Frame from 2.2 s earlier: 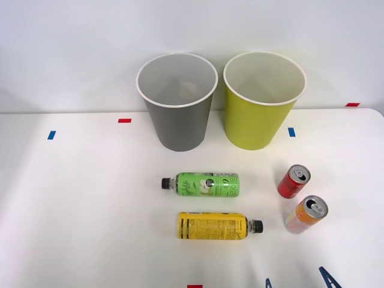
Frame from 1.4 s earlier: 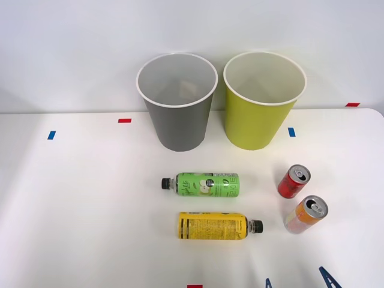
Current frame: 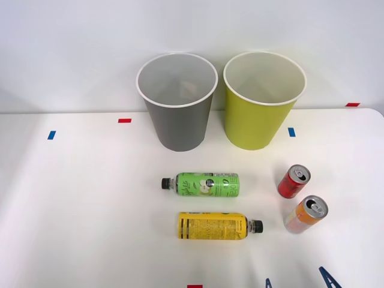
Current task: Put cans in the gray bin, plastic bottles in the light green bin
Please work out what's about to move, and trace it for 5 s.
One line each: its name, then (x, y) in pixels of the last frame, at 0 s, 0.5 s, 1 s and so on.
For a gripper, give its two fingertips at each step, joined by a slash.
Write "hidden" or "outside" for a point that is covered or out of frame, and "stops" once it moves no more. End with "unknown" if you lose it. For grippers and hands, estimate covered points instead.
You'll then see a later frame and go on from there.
robot's right gripper: (270, 282)/(320, 271) (270, 282)/(320, 271) (269, 287)/(317, 277) (280, 260)/(328, 254) (287, 241)/(333, 237) (284, 216)/(329, 213) (282, 208)/(325, 205) (287, 201)/(322, 199) (303, 202)/(307, 202) (302, 205)/(303, 205) (294, 194)/(295, 194)

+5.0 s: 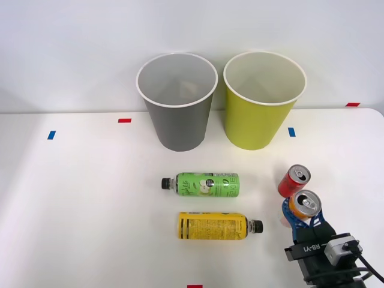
orange and pink can: (301, 209) (265, 178) (243, 128) (222, 83) (196, 53) (166, 37) (168, 89) (170, 106) stops
robot's right gripper: (294, 194)/(295, 194) (256, 163)/(257, 163) (233, 112)/(234, 112) (215, 60)/(216, 60) (188, 38)/(189, 37) (158, 21)/(158, 21) (150, 38)/(178, 27) (168, 63)/(206, 45) (223, 109)/(263, 90) (274, 151)/(316, 141) (301, 178)/(344, 177)

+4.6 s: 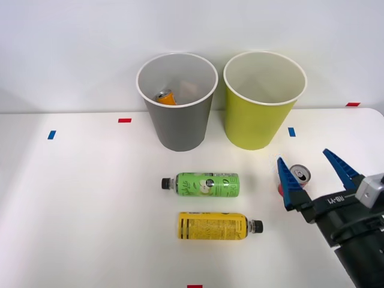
robot's right gripper: (281, 159)/(323, 150) (306, 183)/(349, 183) (314, 192)/(358, 196) (310, 197)/(356, 198) (302, 229)/(353, 227) (288, 249)/(338, 248) (290, 253)/(340, 252) (288, 260)/(338, 259) stops

